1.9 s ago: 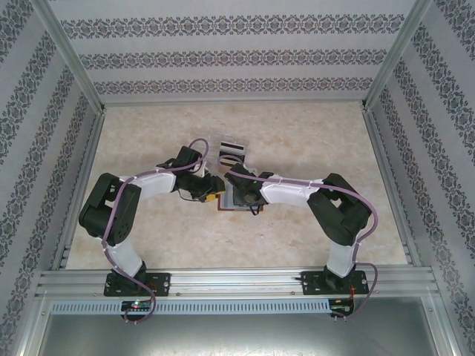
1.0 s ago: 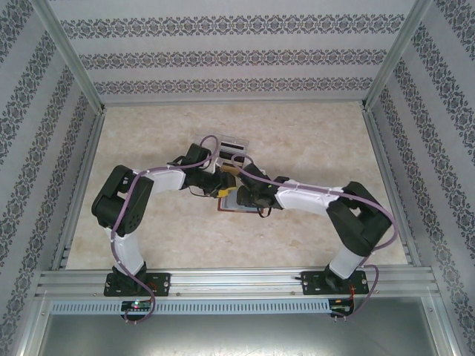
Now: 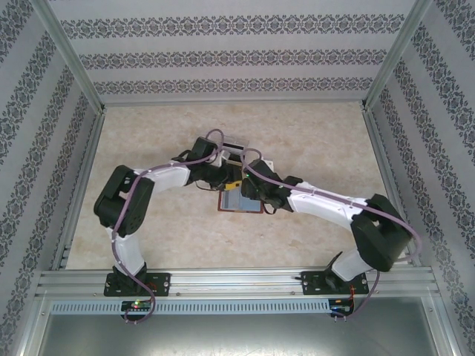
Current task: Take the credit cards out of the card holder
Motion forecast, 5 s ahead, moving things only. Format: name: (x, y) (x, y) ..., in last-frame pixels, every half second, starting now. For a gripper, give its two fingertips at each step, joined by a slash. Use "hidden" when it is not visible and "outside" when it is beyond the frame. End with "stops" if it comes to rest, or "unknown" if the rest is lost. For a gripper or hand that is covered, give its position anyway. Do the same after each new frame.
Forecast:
robot's left gripper: (238, 185)/(244, 181) (215, 185)/(223, 179) (220, 190)/(226, 186) (226, 193)/(232, 189) (229, 192)/(236, 188) (231, 192)/(237, 188) (227, 189)/(233, 185) (224, 194)/(231, 190) (225, 196)/(231, 193) (229, 196)/(233, 194) (240, 194)/(246, 190)
robot's right gripper: (247, 187)/(258, 188) (233, 196)/(247, 196) (238, 198)/(246, 198) (240, 198)/(245, 198) (239, 199)/(245, 199) (236, 193)/(246, 193) (237, 203)/(245, 202) (240, 203)/(245, 202) (240, 202)/(245, 202) (241, 201)/(246, 201) (251, 189)/(261, 189)

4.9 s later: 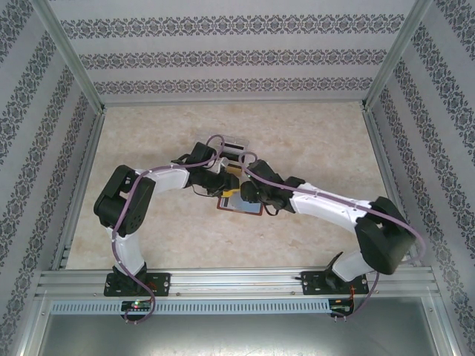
robot's left gripper: (236, 193)/(241, 190) (247, 200)/(256, 194) (231, 182)/(237, 180) (224, 190)/(228, 188) (224, 192)/(227, 191) stops
robot's right gripper: (245, 191)/(254, 191) (263, 186)/(274, 187) (247, 190)/(253, 191) (240, 192)/(243, 194) (241, 194)/(243, 195) (240, 193)/(242, 194) (239, 192)/(241, 193) (240, 193)/(241, 193) (243, 194)/(245, 196) (240, 193)/(242, 194) (251, 195)/(251, 195)

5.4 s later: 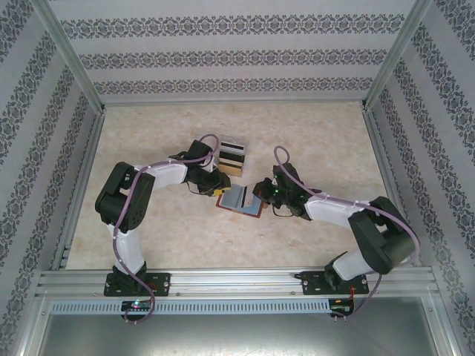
pale pink credit card with black stripe: (247, 197) (249, 187) (239, 174) (241, 166) (237, 159) (231, 144) (227, 137) (229, 144) (233, 148) stops
robot's left gripper: (224, 192)/(230, 188) (232, 184)/(243, 173) (239, 176)/(244, 169) (242, 164)/(242, 164) (227, 166)/(232, 158) (186, 171)/(204, 158) (175, 172)/(195, 162) (180, 177)/(199, 166) stops
robot's right gripper: (254, 191)/(255, 191) (256, 182)/(257, 182) (248, 168)/(248, 168) (247, 163)/(249, 166) (242, 159)/(242, 159) (233, 134)/(233, 134) (226, 131)/(226, 131) (228, 139)/(228, 138) (233, 142)/(233, 142) (230, 141)/(232, 137) (231, 142)/(240, 133)

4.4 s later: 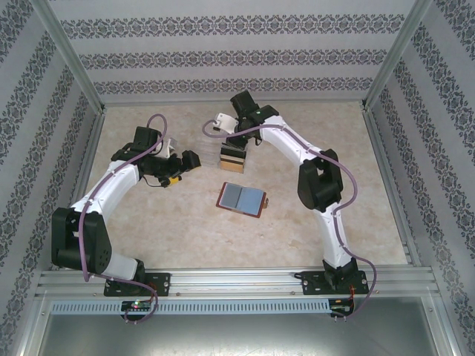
robot's left gripper: (182, 178)/(200, 166) (182, 179)/(200, 167) (183, 180)/(201, 169) (197, 185)/(212, 177) (209, 191)/(217, 186) (220, 199)/(225, 196) (224, 201)/(230, 198) (236, 199)/(241, 196) (252, 202)/(260, 198) (238, 191)/(241, 189) (228, 191)/(231, 189)
robot's right gripper: (231, 141)/(232, 139) (230, 142)/(237, 133) (240, 175)/(254, 173) (234, 193)/(249, 196) (238, 198)/(252, 199) (241, 198)/(252, 199) (242, 198)/(251, 199) (249, 191)/(262, 194) (266, 183)/(279, 188) (249, 186)/(259, 188) (236, 182)/(249, 184)

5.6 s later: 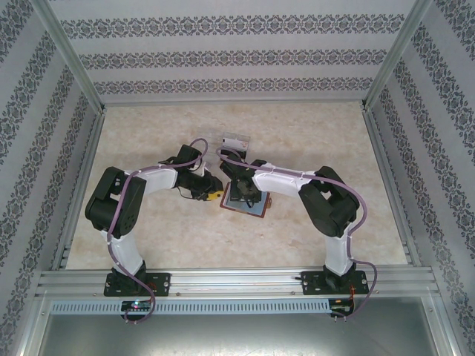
red-brown card holder: (245, 200) (245, 200) (245, 200) (246, 200) (247, 199) (247, 199) (240, 198) (236, 197) stops
robot's left gripper: (220, 196)/(224, 193) (226, 196)/(231, 194) (225, 200)/(230, 197) (226, 200)/(230, 198) (231, 198)/(234, 196) (232, 198)/(236, 196) (228, 196)/(228, 196) (228, 194)/(233, 193) (238, 197)/(244, 195) (233, 199)/(238, 198) (226, 198)/(230, 197)
robot's right gripper: (238, 197)/(250, 198) (241, 198)/(249, 198) (242, 197)/(249, 198) (242, 197)/(250, 198) (244, 197)/(251, 198) (244, 196)/(250, 198) (238, 196)/(247, 197) (241, 189)/(252, 192) (250, 189)/(260, 192) (245, 189)/(254, 192) (242, 194)/(251, 196)

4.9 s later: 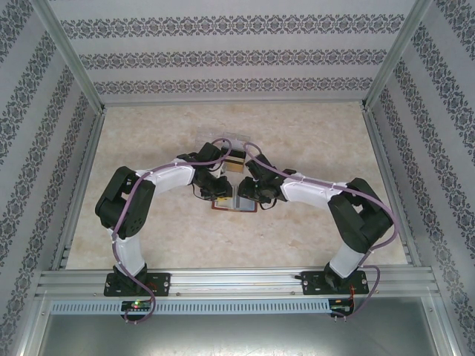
robot's left gripper: (226, 198)/(230, 197) (224, 199)/(228, 198) (223, 201)/(226, 200) (223, 201)/(226, 200) (223, 201)/(226, 200) (224, 201)/(226, 200) (224, 201)/(226, 200) (223, 200)/(225, 200) (211, 194)/(213, 193) (222, 191)/(225, 190) (233, 196)/(237, 193)
robot's right gripper: (242, 193)/(251, 195) (243, 195)/(253, 198) (246, 195)/(256, 199) (248, 196)/(257, 199) (249, 192)/(258, 195) (247, 197)/(256, 199) (244, 194)/(251, 196) (230, 192)/(238, 195) (228, 188)/(237, 192) (238, 190)/(245, 193) (251, 195)/(258, 198)

